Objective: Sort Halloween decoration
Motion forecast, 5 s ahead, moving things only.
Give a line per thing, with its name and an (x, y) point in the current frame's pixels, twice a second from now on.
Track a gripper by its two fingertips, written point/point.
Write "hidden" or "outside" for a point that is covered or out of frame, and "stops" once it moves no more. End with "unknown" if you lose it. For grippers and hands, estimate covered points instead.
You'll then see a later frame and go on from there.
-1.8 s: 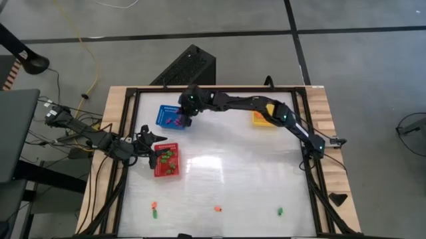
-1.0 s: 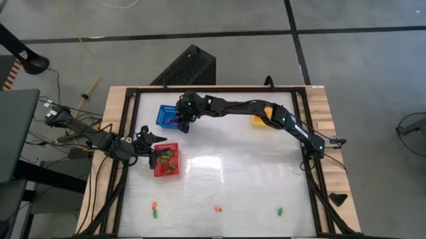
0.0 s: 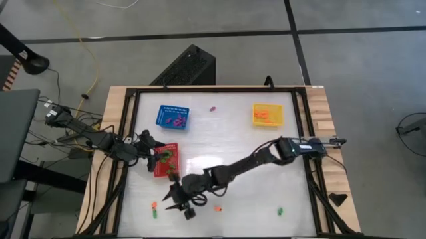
robot's left gripper: (166, 145)/(169, 154) (167, 143)/(170, 152) (168, 140)/(171, 150) (169, 140)/(171, 150) (164, 175)/(161, 185) (148, 205)/(147, 209) (149, 208)/(149, 208) (155, 206)/(155, 206) (154, 205)/(154, 205) (156, 204)/(156, 204) (158, 206)/(158, 206)
robot's right gripper: (167, 206)/(164, 198) (152, 219)/(149, 211) (156, 208)/(153, 200) (158, 207)/(155, 200) (160, 210)/(157, 203) (163, 214)/(160, 206) (163, 213)/(160, 206) (163, 211)/(160, 204) (164, 211)/(161, 204) (167, 209)/(164, 202) (169, 210)/(165, 203)

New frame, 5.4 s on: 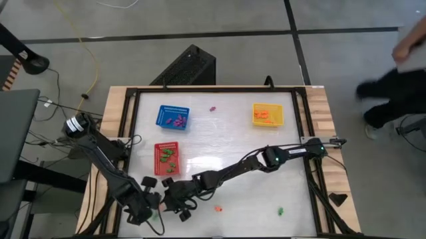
orange Halloween toy: (162, 207) (160, 208) (158, 202) (158, 207) (165, 202) (218, 145) (266, 113) (265, 114) stops
robot's left gripper: (152, 205)/(152, 205) (147, 196)/(147, 196) (149, 195)/(149, 195) (150, 194)/(150, 194) (155, 189)/(155, 189) (165, 181)/(165, 181) (170, 181)/(170, 181) (175, 168)/(175, 168) (165, 158)/(165, 158) (163, 164)/(163, 164) (168, 156)/(168, 156)
robot's right gripper: (164, 211)/(161, 204) (158, 215)/(154, 208) (160, 206)/(158, 200) (158, 203)/(158, 202) (166, 204)/(166, 203) (219, 149)/(219, 148) (254, 114)/(254, 114) (267, 111)/(267, 111) (269, 111)/(270, 110) (264, 113)/(268, 111) (232, 134)/(234, 130)

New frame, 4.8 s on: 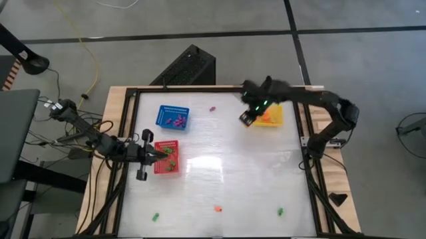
robot's left gripper: (167, 155)/(167, 155) (169, 154)/(168, 159) (170, 158)/(168, 166) (170, 167)/(167, 175) stops
robot's right gripper: (248, 120)/(252, 117) (212, 161)/(212, 155) (199, 213)/(196, 206) (210, 222)/(207, 212) (219, 216)/(219, 207) (216, 215)/(217, 206) (216, 215)/(217, 206) (216, 212)/(217, 208) (219, 199)/(219, 196) (248, 138)/(249, 135) (264, 112)/(265, 110)

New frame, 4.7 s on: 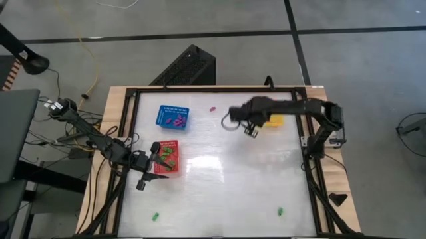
robot's left gripper: (172, 168)/(169, 176) (172, 169)/(170, 177) (172, 168)/(169, 177) (172, 169)/(169, 177) (172, 169)/(169, 177) (172, 168)/(170, 176) (173, 168)/(170, 175) (173, 167)/(170, 175) (173, 166)/(171, 174) (171, 173)/(168, 180) (150, 209)/(149, 211)
robot's right gripper: (260, 120)/(261, 118) (262, 109)/(264, 107) (261, 110)/(267, 105) (230, 144)/(233, 138) (191, 194)/(190, 184) (158, 219)/(156, 207) (157, 218)/(153, 206) (161, 220)/(156, 209) stops

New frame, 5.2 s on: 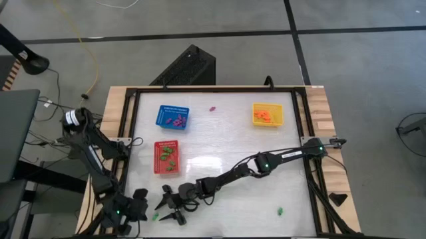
green Halloween toy: (155, 216) (155, 216) (159, 212) (160, 212) (160, 212) (160, 209) (162, 207) (162, 207) (163, 208) (163, 208) (165, 199)
robot's left gripper: (147, 218)/(147, 219) (153, 222)/(153, 222) (157, 217)/(157, 217) (156, 212)/(156, 212) (161, 198)/(161, 198) (160, 193)/(160, 193) stops
robot's right gripper: (161, 220)/(157, 209) (160, 219)/(156, 208) (160, 219)/(157, 209) (162, 218)/(159, 209) (166, 213)/(165, 209) (164, 210)/(164, 210) (163, 211)/(162, 207) (159, 215)/(157, 203) (160, 213)/(158, 202) (160, 210)/(160, 203) (160, 209)/(159, 205)

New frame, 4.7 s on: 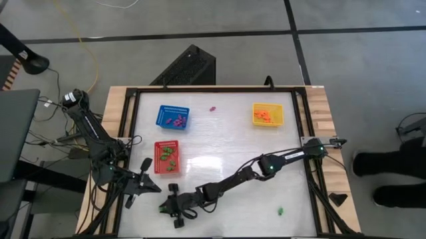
green Halloween toy: (163, 209) (167, 192) (169, 181) hidden (168, 151) stops
robot's right gripper: (160, 209)/(159, 204) (160, 206)/(159, 202) (188, 174)/(187, 170) (193, 146)/(193, 143) (165, 161)/(164, 157) (167, 160)/(166, 152) (208, 168)/(208, 160) (255, 205)/(255, 195) (280, 216)/(289, 212) (274, 212)/(284, 210) (277, 213)/(287, 211)

